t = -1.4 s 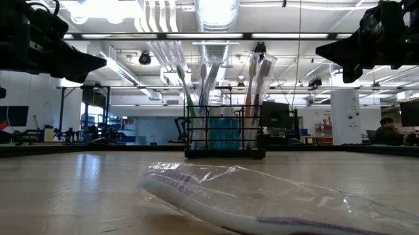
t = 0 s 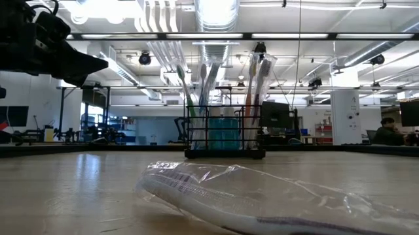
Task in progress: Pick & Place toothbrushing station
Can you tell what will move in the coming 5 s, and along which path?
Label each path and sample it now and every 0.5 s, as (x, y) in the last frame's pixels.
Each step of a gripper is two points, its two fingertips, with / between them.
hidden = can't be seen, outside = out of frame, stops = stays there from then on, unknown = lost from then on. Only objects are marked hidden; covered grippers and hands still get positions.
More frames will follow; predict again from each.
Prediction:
purple and white toothbrush in clear wrapper: (283, 206) (283, 206) (283, 206) (283, 206) (285, 206) (293, 202) (296, 196) hidden hidden (310, 4) (324, 9)
robot's right gripper: outside (225, 7)/(232, 18) (170, 18)/(234, 82) (178, 89)/(237, 122) (214, 224)/(258, 212) outside/(260, 230) (241, 211)/(241, 210) outside outside outside outside

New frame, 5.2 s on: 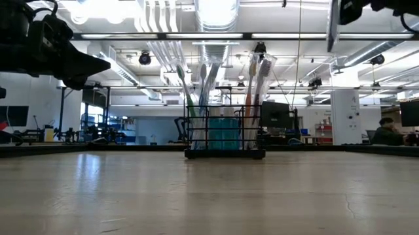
purple and white toothbrush in clear wrapper: (333, 13) (339, 24) (345, 34) (349, 40) (349, 40) (342, 31) (310, 17) (266, 9) (244, 10) (238, 11) (238, 12)
robot's left gripper: (107, 70)/(107, 69) (107, 70)/(106, 69) (106, 69)/(106, 68) (106, 69)/(106, 69) (107, 63)/(107, 62) (116, 36)/(116, 35) (161, 12)/(161, 10) (202, 1)/outside (220, 2)/outside outside outside
robot's right gripper: outside outside (352, 8)/(351, 8) (351, 14)/(350, 14) (351, 13)/(350, 14) (344, 12)/(344, 12) outside outside outside outside outside

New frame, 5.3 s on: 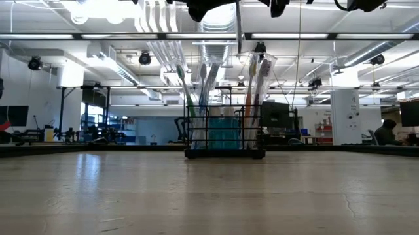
purple and white toothbrush in clear wrapper: (238, 12) (236, 14) (236, 16) (236, 20) (237, 25) (242, 23) (248, 26) (247, 43) (247, 63) (248, 81) (246, 100)
robot's left gripper: outside outside (232, 0)/outside (232, 0)/outside (234, 9)/(234, 8) (228, 12)/(226, 4) (179, 3)/outside (130, 14)/(129, 13) (123, 11)/(122, 10) (124, 12)/(123, 12) (124, 14)/(124, 14)
robot's right gripper: outside outside outside outside outside outside outside (231, 18)/(231, 18) (236, 41)/(236, 41) (233, 66)/(233, 66) (228, 88)/(228, 88)

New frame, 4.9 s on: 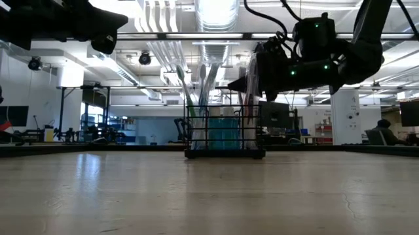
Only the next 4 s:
robot's left gripper: (124, 14)/(123, 14) (124, 16)/(124, 16) (125, 19)/(124, 19) (124, 20)/(123, 19) (124, 26)/(124, 26) (126, 39)/(126, 39) (111, 38)/(111, 38) (105, 60)/(105, 60) (104, 56)/(104, 56)
robot's right gripper: (228, 87)/(228, 87) (227, 89)/(227, 89) (228, 74)/(230, 79) (245, 42)/(246, 48) (288, 11)/(287, 13) (310, 26)/(310, 26) (328, 23)/(328, 23) (327, 35)/(327, 35) (327, 36)/(327, 36)

